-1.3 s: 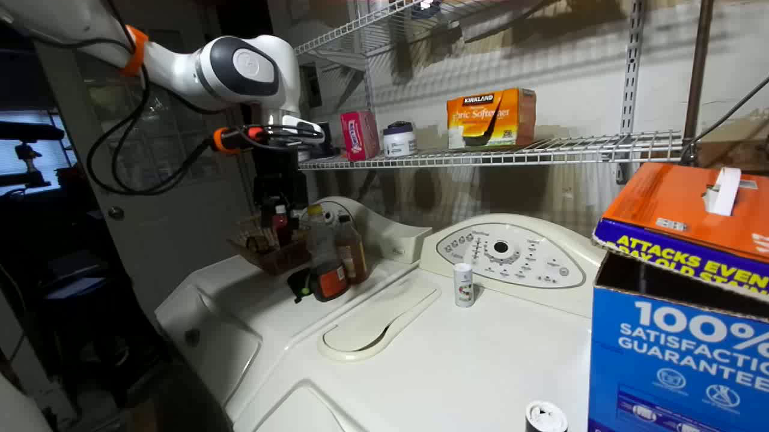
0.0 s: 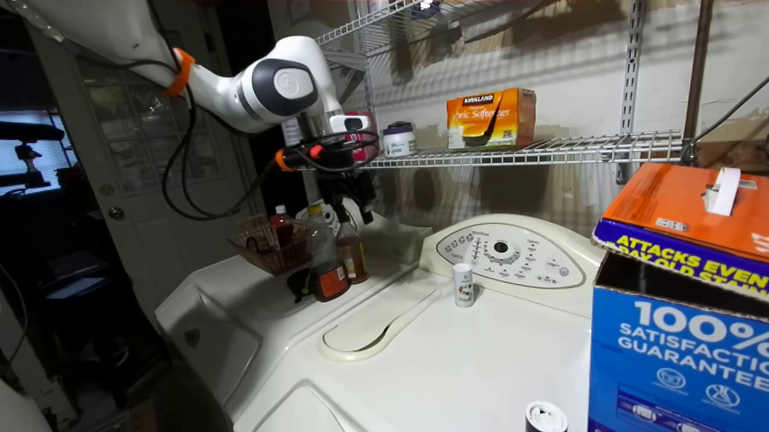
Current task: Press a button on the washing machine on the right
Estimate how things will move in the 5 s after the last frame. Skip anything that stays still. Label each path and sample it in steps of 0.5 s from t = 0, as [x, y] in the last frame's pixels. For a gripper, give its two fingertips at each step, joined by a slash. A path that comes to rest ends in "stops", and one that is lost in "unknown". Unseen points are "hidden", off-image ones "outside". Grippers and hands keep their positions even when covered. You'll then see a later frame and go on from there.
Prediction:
gripper: [369, 221]/[345, 221] [396, 228]/[385, 226] [410, 232]/[410, 232] [414, 233]/[413, 233] [419, 247]/[418, 247] [435, 249]/[434, 249] [443, 249]/[443, 249] stops

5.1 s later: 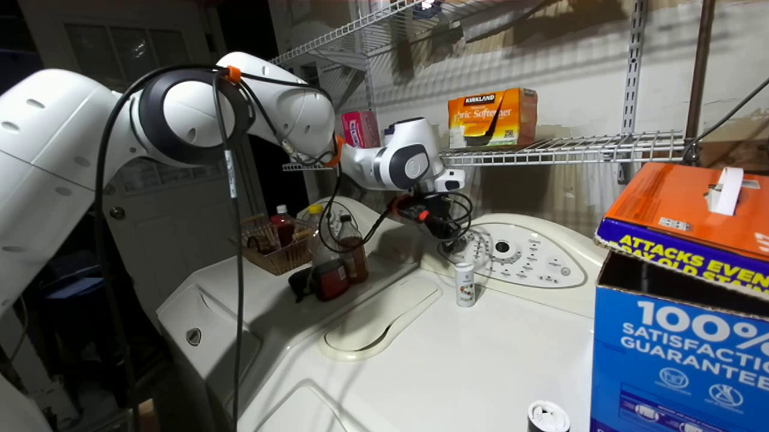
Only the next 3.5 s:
gripper: [448, 251]/[448, 251] [449, 251]/[449, 251] [453, 250]/[453, 250] [427, 244]/[425, 243] [420, 243]/[399, 239] [433, 234]/[392, 229] stops

